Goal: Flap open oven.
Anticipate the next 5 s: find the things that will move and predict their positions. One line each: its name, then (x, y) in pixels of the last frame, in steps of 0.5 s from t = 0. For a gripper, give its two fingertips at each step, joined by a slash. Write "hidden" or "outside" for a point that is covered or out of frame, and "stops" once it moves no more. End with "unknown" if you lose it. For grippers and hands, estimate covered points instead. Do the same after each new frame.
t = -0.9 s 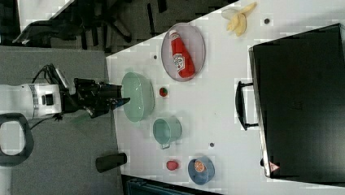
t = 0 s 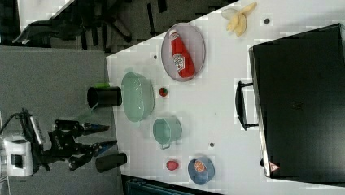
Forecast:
oven door with black handle: (252, 107) (252, 107) (252, 107) (252, 107) (252, 107) (252, 107) (250, 106) (246, 106) (243, 105) stops
black robot gripper: (117, 142)/(109, 128) (147, 130)/(140, 121) (177, 118)/(172, 114) (219, 111)/(215, 109) (246, 109)/(243, 107) (252, 110)/(249, 107) (255, 110)/(252, 107) (244, 108)/(241, 106) (233, 106)/(231, 104) (230, 104)/(227, 103) (228, 103)/(224, 102)

